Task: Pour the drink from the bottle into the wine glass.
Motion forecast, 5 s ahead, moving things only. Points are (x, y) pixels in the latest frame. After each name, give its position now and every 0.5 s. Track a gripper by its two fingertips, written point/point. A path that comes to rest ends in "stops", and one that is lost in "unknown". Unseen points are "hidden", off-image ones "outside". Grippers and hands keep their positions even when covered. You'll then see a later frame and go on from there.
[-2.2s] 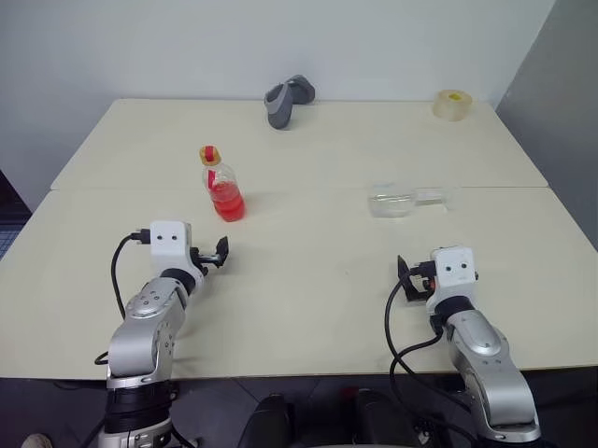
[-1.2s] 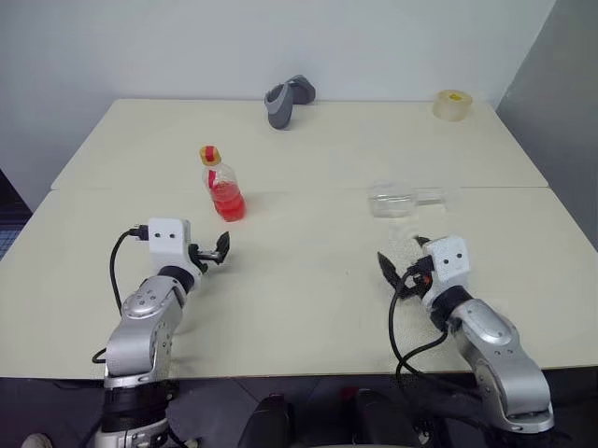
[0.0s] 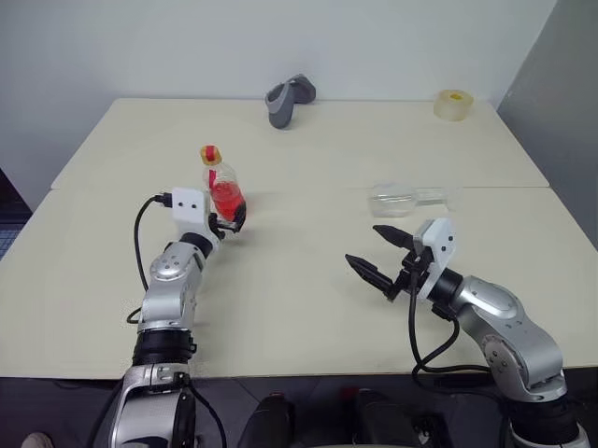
plastic bottle of red drink: (222, 187) (222, 187) (225, 187) (230, 187) (263, 183) (313, 180) (332, 183) (334, 179) (325, 177) (308, 178) (300, 173)
yellow and red bottle cap: (210, 155) (210, 155) (213, 155) (218, 155) (257, 150) (315, 144) (336, 146) (338, 140) (327, 136) (308, 135) (299, 129)
left gripper: (195, 197)/(245, 202) (198, 186)/(247, 188) (204, 181)/(247, 181) (211, 176)/(248, 177) (254, 170)/(281, 179) (318, 166)/(336, 183) (338, 170)/(356, 188) (342, 165)/(357, 182) (334, 163)/(348, 179) (320, 164)/(332, 180) (313, 159)/(325, 174)
right gripper: (345, 255)/(373, 226) (349, 250)/(378, 224) (351, 247)/(381, 221) (353, 237)/(385, 212) (344, 203)/(376, 177) (321, 164)/(354, 140) (312, 150)/(343, 134) (315, 134)/(334, 126) (314, 126)/(332, 113) (312, 119)/(337, 95) (313, 128)/(343, 101)

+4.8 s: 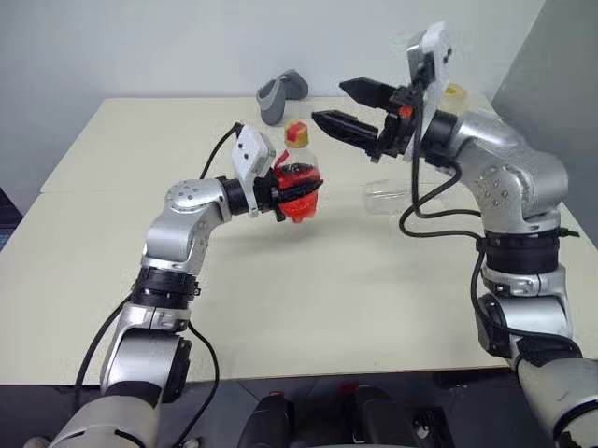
plastic bottle of red drink: (298, 179) (306, 172) (317, 170) (315, 170) (314, 170) (304, 184) (298, 217) (292, 200) (301, 185) (307, 183) (304, 178)
yellow and red bottle cap: (296, 134) (306, 128) (317, 127) (315, 127) (314, 126) (303, 141) (295, 168) (287, 151) (298, 139) (306, 138) (301, 134)
left gripper: (311, 165)/(323, 181) (319, 159)/(332, 174) (329, 158)/(342, 173) (327, 157)/(340, 172) (326, 157)/(338, 171) (318, 172)/(330, 189) (318, 204)/(329, 224) (310, 186)/(323, 204) (317, 172)/(330, 187) (322, 171)/(334, 186) (319, 166)/(331, 181)
right gripper: (311, 115)/(339, 85) (306, 122)/(338, 97) (294, 112)/(329, 90) (292, 116)/(318, 97) (289, 119)/(307, 105) (275, 140)/(284, 126) (255, 174)/(254, 145) (279, 173)/(292, 132) (279, 141)/(309, 108) (278, 131)/(309, 96) (334, 148)/(365, 117)

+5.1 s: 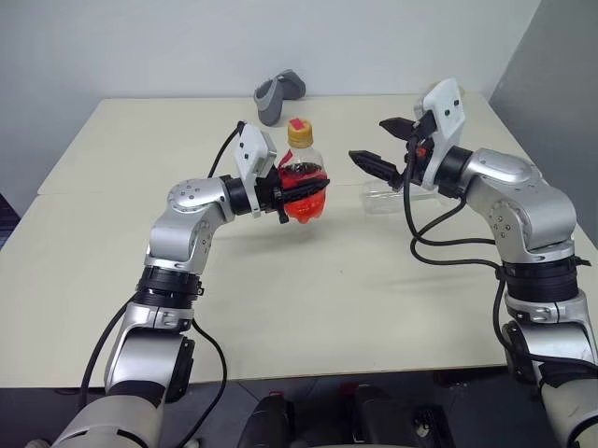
right gripper: (349, 152)/(379, 123) (302, 139)/(331, 105) (281, 130)/(312, 97) (278, 122)/(309, 88) (303, 136)/(332, 99) (349, 164)/(377, 129) (371, 183)/(398, 149) (343, 166)/(372, 137) (315, 125)/(344, 104) (295, 132)/(322, 109) (285, 133)/(305, 114)

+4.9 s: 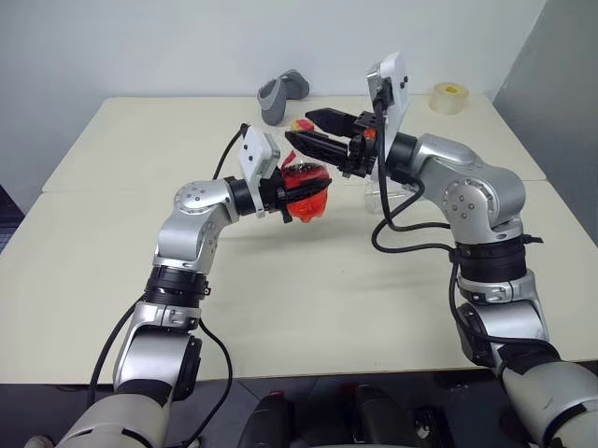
plastic bottle of red drink: (305, 177) (306, 176) (310, 197) (317, 218) (324, 218) (333, 211) (319, 193) (289, 171) (184, 143) (165, 180) (196, 189)
yellow and red bottle cap: (302, 133) (303, 131) (318, 133) (339, 133) (387, 208) (418, 239) (422, 250) (422, 250) hidden hidden hidden
left gripper: (320, 165)/(332, 180) (320, 164)/(333, 178) (328, 186)/(338, 202) (336, 210)/(346, 228) (342, 208)/(351, 226) (353, 201)/(362, 220) (334, 183)/(346, 199) (296, 158)/(314, 172) (166, 133)/(199, 133) (145, 172)/(177, 167) (178, 177)/(209, 175)
right gripper: (284, 133)/(306, 114) (289, 130)/(302, 117) (304, 137)/(314, 120) (326, 141)/(332, 121) (374, 209)/(382, 199) (409, 239)/(423, 233) (397, 245)/(420, 234) (368, 242)/(398, 222) (302, 205)/(330, 175) (286, 216)/(311, 178) (290, 215)/(315, 180)

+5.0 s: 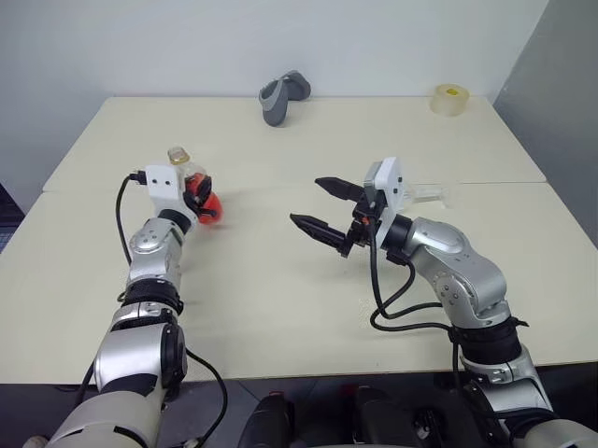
clear wine glass: (408, 197) (408, 197) (408, 197) (408, 197) (408, 197) (408, 197) (408, 197) (380, 178) (344, 155) (309, 146) (310, 162)
left gripper: (178, 177)/(209, 175) (174, 182)/(221, 184) (160, 191)/(209, 194) (161, 203)/(204, 210) (272, 201)/(297, 230) (306, 209)/(325, 243) (313, 211)/(331, 244) (284, 217)/(305, 246) (247, 225)/(274, 251) (217, 245)/(249, 266) (209, 243)/(243, 261)
right gripper: (290, 215)/(315, 180) (292, 213)/(317, 179) (293, 215)/(319, 180) (303, 227)/(327, 193) (389, 229)/(418, 197) (429, 213)/(450, 175) (420, 207)/(432, 169) (386, 193)/(397, 166) (348, 176)/(358, 162) (308, 175)/(319, 172) (314, 204)/(330, 194)

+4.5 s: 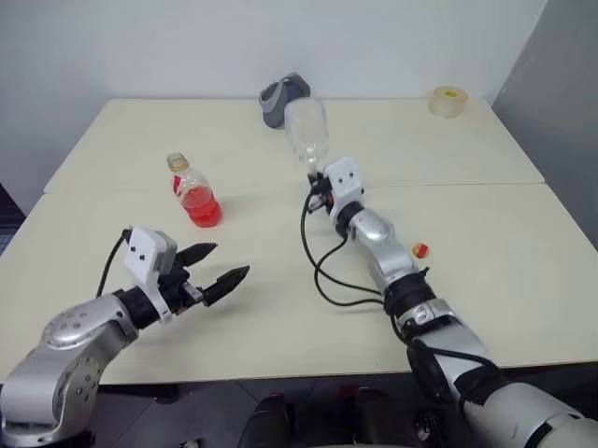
plastic bottle of red drink: (195, 191) (196, 193) (197, 194) (197, 195) (197, 195) (197, 195) (197, 195) (197, 193) (199, 193) (204, 187) (225, 150)
clear wine glass: (309, 146) (310, 162) (311, 178) (312, 190) stops
left gripper: (217, 245)/(249, 266) (209, 243)/(243, 261) (202, 241)/(237, 256) (185, 235)/(222, 248) (167, 216)/(207, 220) (161, 203)/(201, 207) (174, 189)/(216, 194) (182, 188)/(224, 197) (192, 183)/(221, 188) (197, 177)/(221, 180) (219, 142)/(244, 149)
right gripper: (308, 175)/(319, 172) (314, 204)/(330, 194) (319, 233)/(341, 216) (333, 263)/(358, 236) (318, 270)/(340, 234) (309, 259)/(334, 224) (311, 251)/(336, 217) (312, 249)/(338, 217) (312, 248)/(340, 216) (312, 244)/(339, 211) (314, 228)/(340, 194)

